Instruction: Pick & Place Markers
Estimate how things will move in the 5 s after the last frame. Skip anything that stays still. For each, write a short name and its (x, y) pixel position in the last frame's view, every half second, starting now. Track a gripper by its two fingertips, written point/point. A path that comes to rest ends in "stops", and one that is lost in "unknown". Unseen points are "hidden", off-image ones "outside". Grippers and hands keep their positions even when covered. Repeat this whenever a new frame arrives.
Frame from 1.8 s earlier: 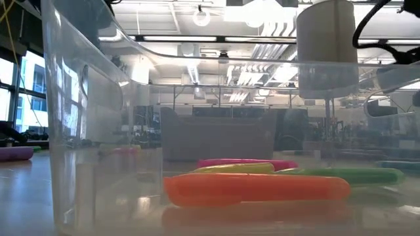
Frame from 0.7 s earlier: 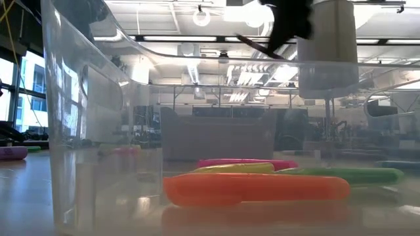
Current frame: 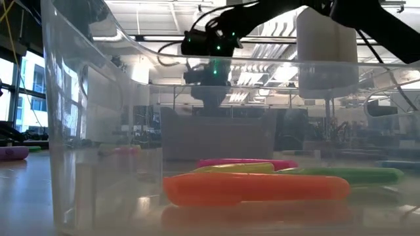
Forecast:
yellow marker: (121, 148) (121, 148) (121, 148) (121, 148) (122, 148) (134, 119) (167, 80) (209, 92) hidden hidden hidden
robot's left gripper: (102, 52)/(102, 52) (109, 67)/(109, 64) (124, 95)/(123, 94) (112, 124)/(109, 124) (108, 141)/(104, 142) (104, 122)/(104, 123) (167, 50)/(168, 48) (200, 86)/(203, 84) (198, 66)/(206, 61) (149, 32)/(150, 32) (100, 71)/(100, 71)
robot's right gripper: (207, 115)/(208, 115) (211, 93)/(213, 92) (243, 76)/(243, 76) (296, 76)/(296, 76) (300, 74)/(300, 74) (323, 72)/(323, 72) (412, 112)/(412, 112) outside outside outside outside

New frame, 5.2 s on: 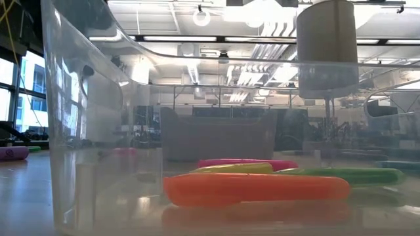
thick dark marker: (361, 155) (361, 155) (312, 135) (263, 114) (214, 94) hidden hidden hidden hidden hidden hidden
pink highlighter: (119, 152) (119, 152) (119, 152) (119, 152) (119, 152) (119, 152) (119, 152) (122, 152) (136, 151) (143, 126) (162, 55)
robot's left gripper: (92, 58)/(92, 58) (76, 37)/(76, 37) (58, 50)/(58, 50) (51, 92)/(51, 92) (69, 92)/(68, 82) (116, 89)/(117, 81) (130, 120)/(121, 121) (130, 137)/(119, 139) (128, 145)/(126, 146) (142, 107)/(141, 107) (167, 32)/(167, 31)
robot's right gripper: outside outside outside (253, 44)/(254, 45) (224, 99)/(225, 100) (234, 94)/(234, 96) (300, 78)/(300, 78) (325, 82)/(325, 82) (321, 71)/(321, 71) (335, 70)/(335, 70) (379, 110)/(379, 110)

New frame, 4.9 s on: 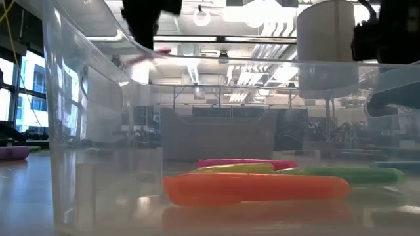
pink highlighter: (148, 56) (217, 50) (236, 38) (305, 167) (320, 171) stops
thick light purple marker: (14, 153) (14, 153) (14, 153) (14, 153) (14, 153) (14, 153) (14, 153) (17, 153) (59, 98) (126, 77) (193, 103)
robot's left gripper: (152, 47)/(152, 46) (223, 29)/(225, 26) (244, 19)/outside (204, 10)/outside outside (52, 63)/(63, 59) (2, 128)/(17, 128) (9, 148)/(13, 148) (85, 98)/(88, 97) (203, 39)/(205, 37) (225, 89)/(229, 85)
robot's right gripper: (370, 104)/(370, 104) (409, 105)/(409, 105) outside outside outside (407, 95)/(407, 95) (363, 86)/(363, 86) (332, 80)/(332, 80) (325, 76)/(325, 76) (326, 79)/(326, 79) (334, 82)/(334, 83)

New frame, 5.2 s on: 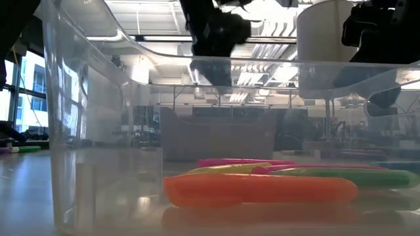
blue highlighter: (400, 167) (400, 167) (400, 167) (400, 167) (401, 166) (380, 69) (329, 32) (319, 77) (354, 160) stops
robot's left gripper: (225, 79)/(229, 75) (164, 44)/(164, 44) (98, 68)/(98, 68) (76, 75)/(76, 75) (80, 71)/(80, 71) (81, 65)/(81, 65) (82, 75)/(82, 75) (92, 68)/(92, 68) (91, 67)/(92, 65) (99, 80)/(104, 63) (63, 99)/(75, 96)
robot's right gripper: (334, 83)/(334, 83) (310, 66)/(310, 66) (353, 88)/(353, 88) (416, 154)/(405, 152) (417, 180)/(415, 179) (387, 91)/(386, 91) outside (308, 17)/(301, 33) outside (369, 32)/(369, 32) (362, 100)/(362, 100)

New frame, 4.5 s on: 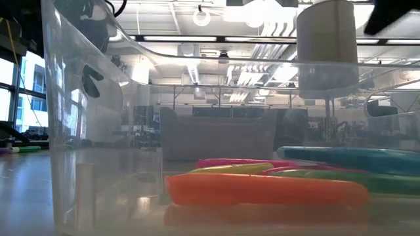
thin green marker: (20, 149) (20, 149) (20, 149) (21, 149) (31, 149) (57, 143) (129, 108) (175, 93) hidden hidden hidden
purple highlighter: (4, 151) (4, 151) (4, 151) (4, 151) (7, 152) (10, 153) (13, 154) (22, 153) stops
robot's left gripper: (99, 80)/(104, 63) (63, 99)/(75, 96) (37, 120)/(47, 122) (21, 134)/(30, 138) (21, 144)/(30, 145) (54, 138)/(56, 138) (126, 92)/(128, 92) (183, 73)/(184, 73) (207, 98)/(208, 98) (203, 87)/(204, 87) (191, 33)/(191, 33)
robot's right gripper: (369, 32)/(369, 32) (362, 100)/(362, 100) (330, 91)/(330, 91) (329, 80)/(329, 80) (343, 86)/(343, 86) (343, 86)/(343, 87) (345, 102)/(345, 102) (325, 106)/(325, 106) (317, 101)/(317, 101) stops

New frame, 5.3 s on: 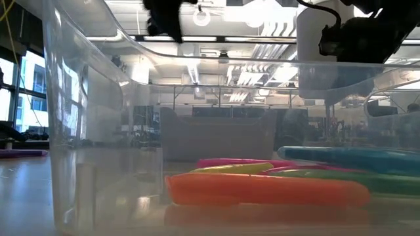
dark purple marker: hidden hidden hidden hidden hidden hidden (291, 52) (230, 85) hidden hidden hidden
robot's left gripper: (183, 28)/(183, 28) (124, 58)/(124, 58) (102, 47)/(102, 47) (95, 46)/(95, 46) (95, 46)/(95, 46) (95, 46)/(95, 46) (97, 47)/(97, 47) (78, 69)/(78, 62) (66, 73)/(65, 67) (31, 97)/(32, 98) outside
robot's right gripper: (325, 103)/(325, 103) (330, 104)/(330, 104) (347, 144)/(348, 143) (325, 142)/(329, 138) (339, 158)/(343, 155) (342, 158)/(343, 156) (305, 78)/(307, 78) (204, 64)/(206, 65) (206, 104)/(212, 104) (270, 41)/(275, 45) (329, 14)/(330, 27)

